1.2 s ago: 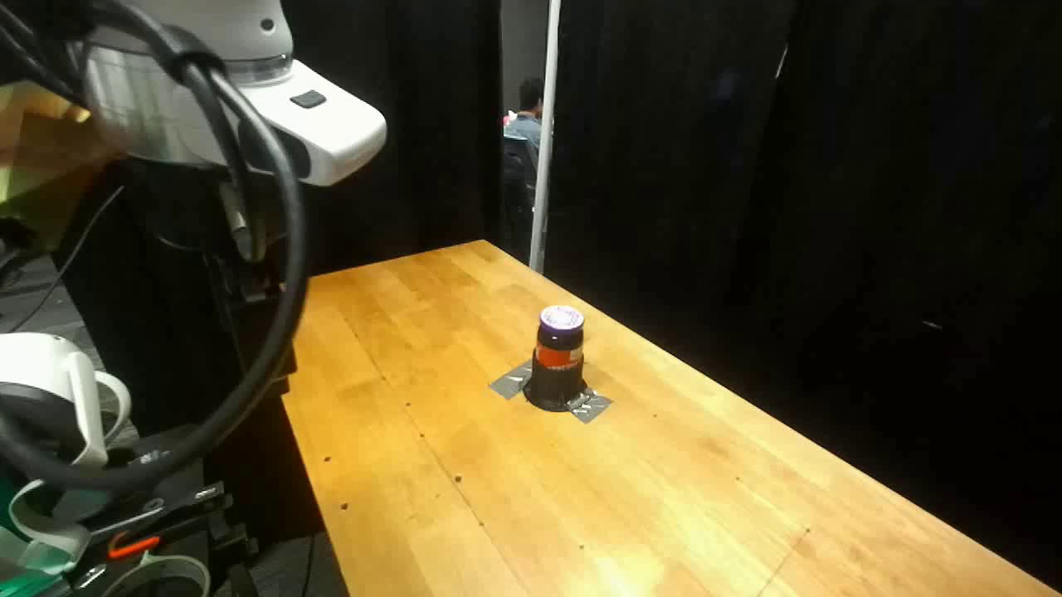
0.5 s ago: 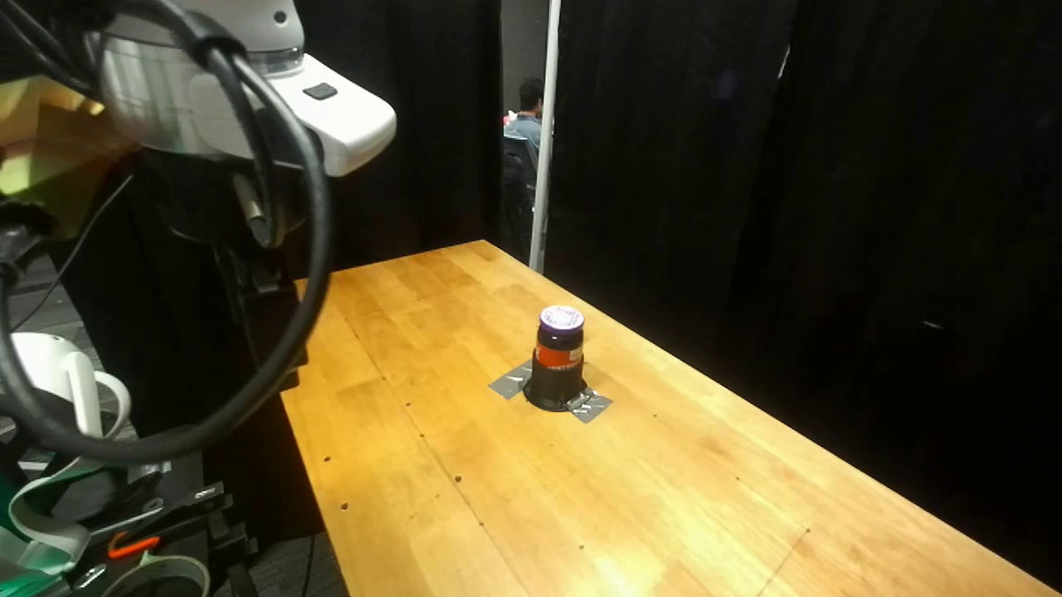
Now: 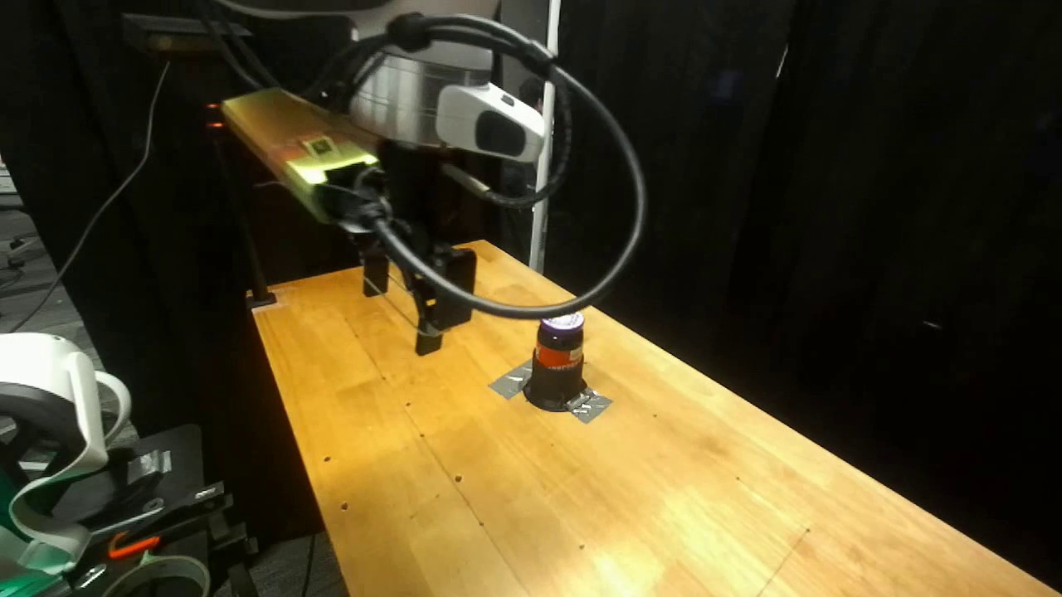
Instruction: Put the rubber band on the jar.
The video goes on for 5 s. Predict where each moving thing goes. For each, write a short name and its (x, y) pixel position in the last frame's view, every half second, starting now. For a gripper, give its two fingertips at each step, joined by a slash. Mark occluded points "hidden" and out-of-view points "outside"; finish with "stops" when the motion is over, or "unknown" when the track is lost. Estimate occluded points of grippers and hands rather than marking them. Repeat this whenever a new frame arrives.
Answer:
thin rubber band: (402, 308) (490, 307) (569, 305) (587, 304) (587, 308) (581, 314) (575, 320) (568, 325) (558, 332) (551, 340) (551, 345)
gripper: (425, 351)/(376, 297) (535, 338)/(484, 299) (593, 333)/(545, 302) (612, 333)/(568, 303) (609, 332)/(568, 303) (599, 344)/(558, 315) (588, 346)/(546, 319) (584, 353)/(540, 326) (578, 358)/(534, 331) (560, 375)/(517, 346) (550, 375)/(530, 361)

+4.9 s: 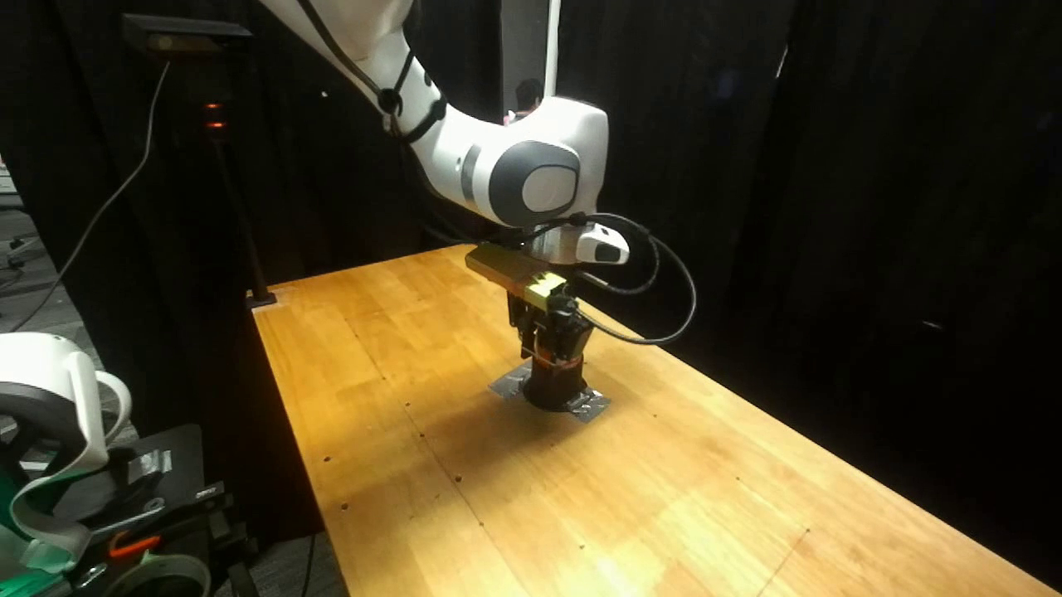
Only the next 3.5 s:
gripper: (554, 375)/(527, 357) (543, 376)/(535, 371) (546, 371)/(538, 366) (538, 350)/(529, 345) (521, 339)/(512, 334) (536, 315)/(527, 310) (532, 363)/(524, 358) (538, 438)/(529, 431)

